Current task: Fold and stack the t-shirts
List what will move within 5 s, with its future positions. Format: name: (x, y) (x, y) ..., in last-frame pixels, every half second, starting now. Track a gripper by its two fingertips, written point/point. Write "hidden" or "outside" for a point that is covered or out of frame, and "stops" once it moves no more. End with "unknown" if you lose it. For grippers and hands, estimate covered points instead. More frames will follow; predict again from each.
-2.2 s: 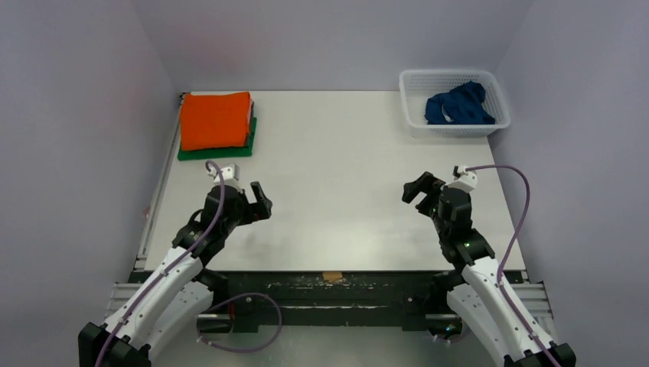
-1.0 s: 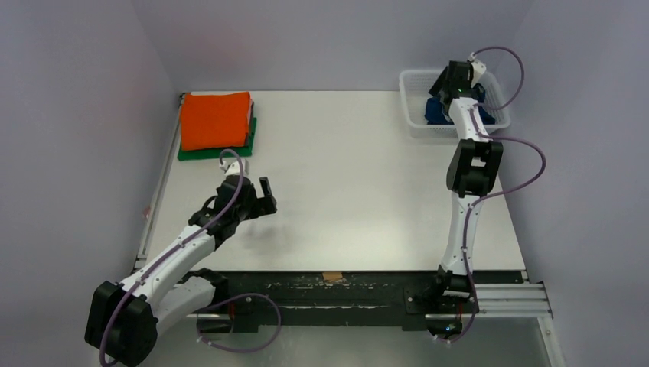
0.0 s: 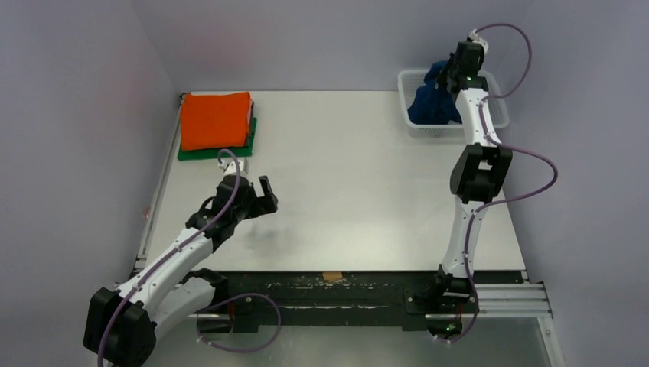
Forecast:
navy blue printed t-shirt: (438, 97) (353, 72) (324, 182) (342, 204) (342, 204) (342, 204) (342, 204) (341, 205) (338, 202) (322, 177) (322, 138)
robot's left gripper: (248, 205)/(275, 199) (247, 205)/(272, 199) (239, 229)/(263, 219) (256, 247)/(277, 238) (277, 241)/(290, 237) (285, 232)/(285, 232) (278, 236)/(278, 236) (273, 235)/(273, 235) (264, 216)/(264, 216) (195, 146)/(195, 146) (154, 120)/(154, 120)
robot's right gripper: (442, 75)/(442, 75) (358, 18)/(359, 18) (375, 151)/(391, 154) (394, 185)/(415, 193) (372, 236)/(390, 238) (369, 254)/(387, 252) (359, 243)/(371, 243) (373, 238)/(373, 238) (397, 214)/(397, 214) (455, 139)/(455, 139) (463, 111)/(463, 111)

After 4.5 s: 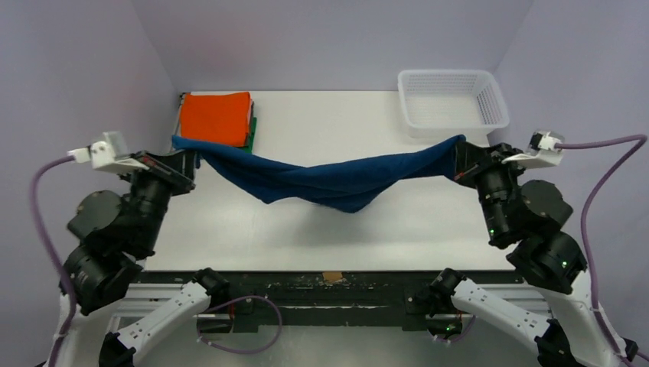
navy blue printed t-shirt: (322, 177) (322, 139) (322, 100) (325, 129) (328, 162) (327, 172) (320, 186) (312, 202) (309, 204) (312, 201) (318, 195)
robot's left gripper: (193, 145)/(193, 145) (155, 119)/(155, 119) (207, 39)/(207, 39) (207, 127)/(207, 127) (217, 192)/(243, 178) (270, 207)/(296, 200) (277, 189)/(302, 180) (282, 178)/(307, 171) (275, 225)/(302, 220) (290, 205)/(316, 199) (308, 170)/(333, 164)
robot's right gripper: (456, 139)/(456, 139) (462, 111)/(462, 111) (432, 40)/(432, 40) (437, 115)/(437, 115) (417, 170)/(433, 172) (360, 188)/(376, 187) (316, 235)/(328, 230) (282, 257)/(293, 243) (338, 182)/(358, 179) (352, 190)/(371, 192) (353, 207)/(372, 210)

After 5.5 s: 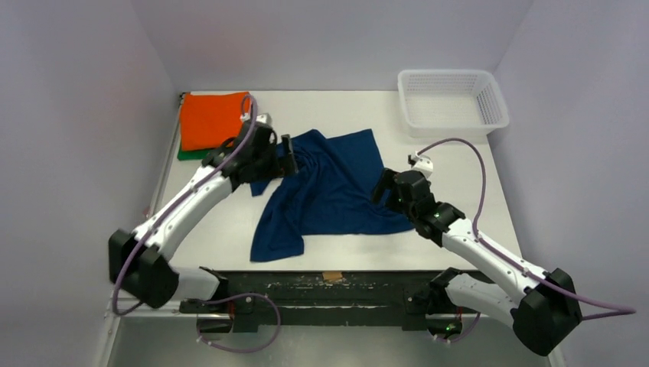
navy blue printed t-shirt: (323, 190) (323, 190) (324, 190) (324, 190) (324, 190) (324, 190) (324, 189) (323, 189) (322, 185) (314, 183) (307, 196)
robot's left gripper: (267, 176)/(296, 170) (234, 255)/(256, 245) (252, 253)/(263, 249) (270, 253)/(275, 251) (269, 262)/(277, 260) (278, 263)/(278, 263) (267, 249)/(267, 249) (263, 246)/(263, 246) (259, 238)/(259, 238) (207, 167)/(207, 167) (96, 138)/(96, 138)
robot's right gripper: (373, 191)/(397, 198) (387, 197)/(410, 207) (387, 203)/(411, 213) (391, 202)/(414, 212) (393, 202)/(417, 212) (394, 201)/(418, 213) (406, 211)/(425, 221) (402, 221)/(416, 228) (403, 220)/(403, 220) (437, 148)/(437, 148) (515, 125)/(515, 125)

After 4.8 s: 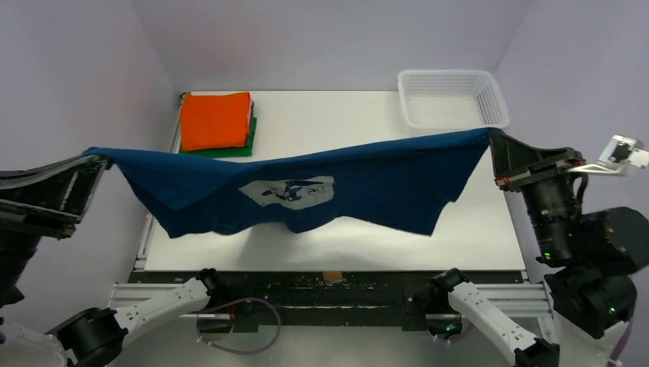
navy blue printed t-shirt: (302, 188) (318, 213) (324, 218) (323, 223) (323, 223) (323, 223) (323, 223) (323, 222) (323, 221) (324, 221) (326, 214)
robot's left gripper: (113, 145)/(113, 145) (143, 86)/(143, 86) (257, 97)/(266, 97) (256, 129)/(285, 127) (273, 157)/(288, 153) (274, 166)/(284, 162) (282, 159)/(283, 159) (300, 135)/(301, 134) (291, 141)/(314, 131) (262, 215)/(288, 208) (273, 195)/(299, 189)
robot's right gripper: (490, 127)/(490, 127) (497, 109)/(497, 109) (423, 143)/(427, 145) (407, 144)/(421, 151) (383, 184)/(397, 189) (384, 188)/(398, 193) (385, 188)/(399, 193) (385, 188)/(399, 193) (389, 188)/(403, 193) (384, 192)/(399, 197) (377, 178)/(392, 183)

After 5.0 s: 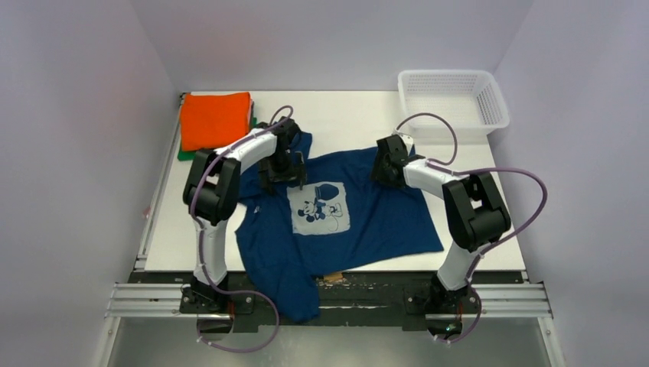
navy blue printed t-shirt: (327, 214) (327, 191) (327, 172) (327, 171) (327, 171) (327, 171) (325, 172) (324, 173) (324, 175) (327, 184) (327, 187)
robot's left gripper: (273, 194)/(300, 189) (284, 162)/(307, 153) (291, 136)/(310, 123) (273, 134)/(297, 124) (247, 249)/(270, 241) (269, 241)/(269, 241) (269, 250)/(269, 250) (270, 253)/(270, 253) (268, 256)/(268, 256) (269, 268)/(269, 268) (271, 275)/(271, 275)
robot's right gripper: (377, 177)/(392, 182) (373, 150)/(387, 156) (374, 141)/(387, 147) (385, 147)/(400, 153) (399, 180)/(415, 188) (401, 184)/(416, 192) (415, 194)/(427, 203) (421, 200)/(428, 206) (427, 205)/(427, 205) (433, 222)/(433, 222) (434, 223)/(434, 223)

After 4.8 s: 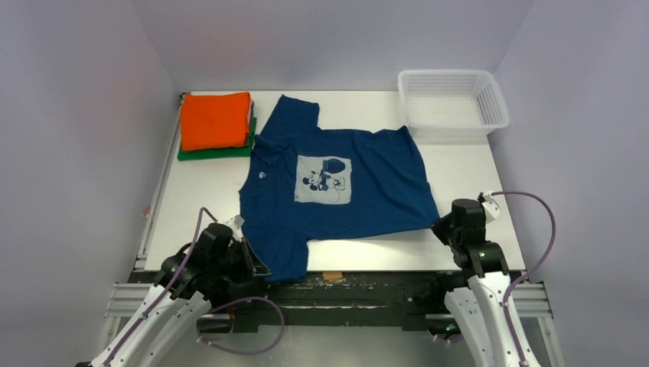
navy blue printed t-shirt: (327, 188) (328, 187) (330, 176) (331, 168) (331, 163) (331, 162) (331, 162) (331, 162) (331, 164) (331, 186) (329, 203)
robot's left gripper: (270, 273)/(270, 273) (282, 263)/(282, 263) (296, 193)/(296, 193) (277, 165)/(277, 165) (265, 147)/(270, 144) (249, 180)/(273, 165) (238, 211)/(257, 198) (244, 203)/(254, 196) (250, 199)/(250, 199) (245, 232)/(245, 232) (241, 252)/(241, 252)
robot's right gripper: (434, 222)/(434, 222) (433, 224)/(433, 224) (429, 199)/(429, 199) (430, 176)/(430, 176) (428, 161)/(430, 162) (428, 165)/(438, 174) (423, 194)/(430, 200) (424, 194)/(426, 196) (426, 194)/(426, 194) (438, 212)/(438, 212) (443, 219)/(448, 226)

